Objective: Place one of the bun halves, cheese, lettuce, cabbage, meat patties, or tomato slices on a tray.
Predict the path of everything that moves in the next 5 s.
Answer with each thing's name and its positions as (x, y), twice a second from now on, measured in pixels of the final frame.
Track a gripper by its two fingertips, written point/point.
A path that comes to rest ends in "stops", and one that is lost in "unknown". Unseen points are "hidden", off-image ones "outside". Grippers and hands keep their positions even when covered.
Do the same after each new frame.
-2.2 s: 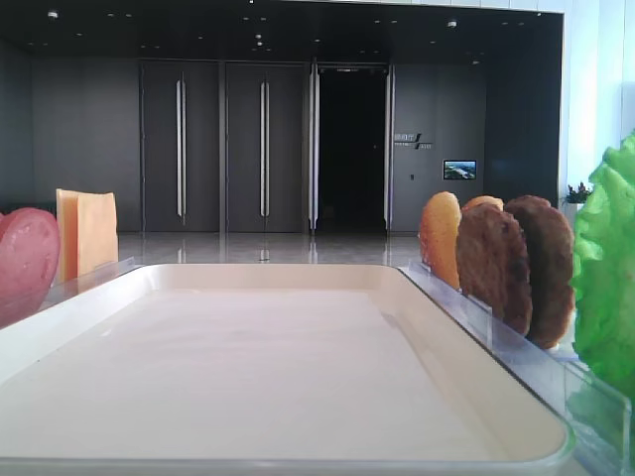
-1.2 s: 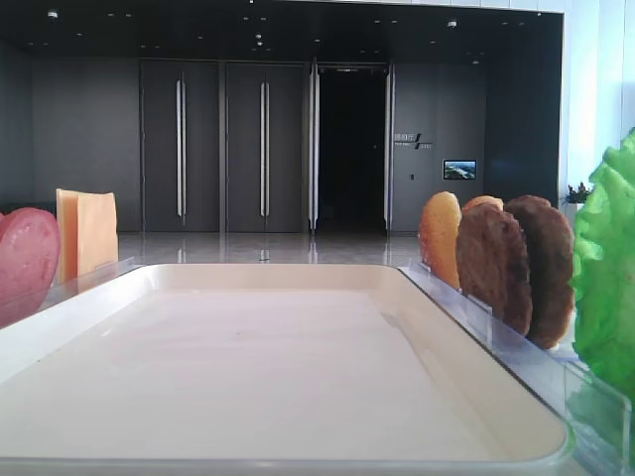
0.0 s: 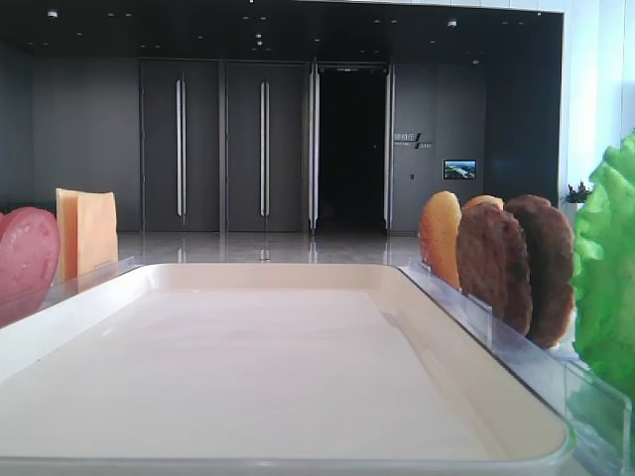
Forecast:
black robot gripper: outside outside outside outside outside outside outside outside outside (0, 201)/(0, 198) (1, 236)/(0, 233)

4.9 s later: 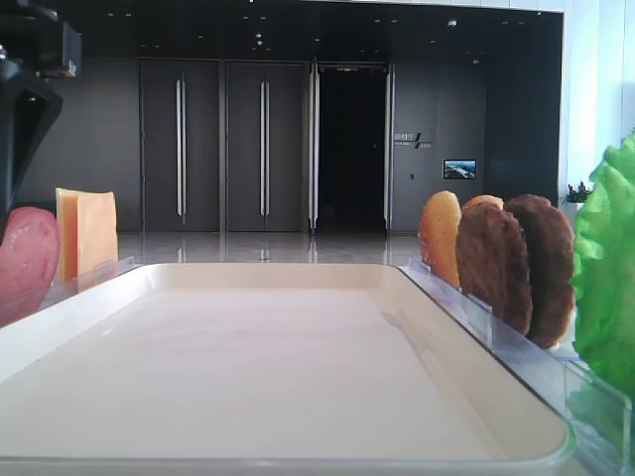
bun half with white cut face: hidden hidden hidden hidden hidden hidden (28, 107) (51, 93) (81, 75) (112, 56) (105, 63)
black robot gripper: (1, 236)/(0, 233) outside outside outside outside outside (17, 40)/(0, 50) outside outside outside (84, 0)/(25, 30)

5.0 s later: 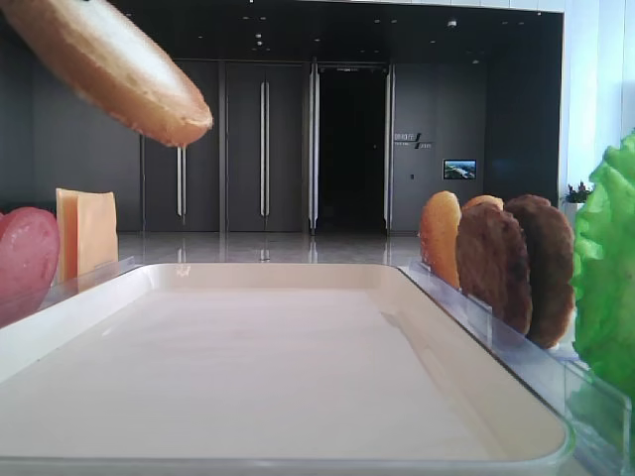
bun half with white cut face: (105, 63) (81, 104) (175, 165) (225, 259) (257, 315) (261, 314) (262, 326) (257, 334) (246, 349) (242, 361) (239, 375)
black robot gripper: (84, 0)/(25, 30) (62, 46)/(14, 77) (153, 116)/(107, 149) (201, 210)/(158, 246) (232, 266)/(191, 304) (236, 268)/(196, 306) (237, 280)/(196, 324) (234, 286)/(188, 343) (221, 303)/(167, 369) (215, 297)/(145, 374) (212, 272)/(118, 360)

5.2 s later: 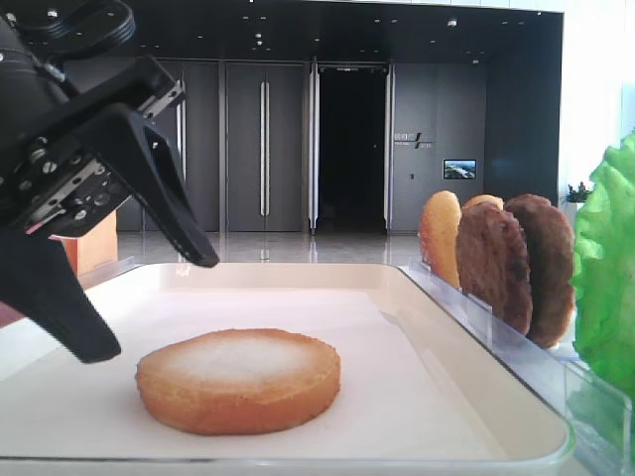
black robot gripper: (210, 262)/(107, 354) (248, 155)/(163, 226) (243, 74)/(172, 123) (151, 85)/(86, 113) (60, 95)/(0, 103) outside outside outside outside outside outside

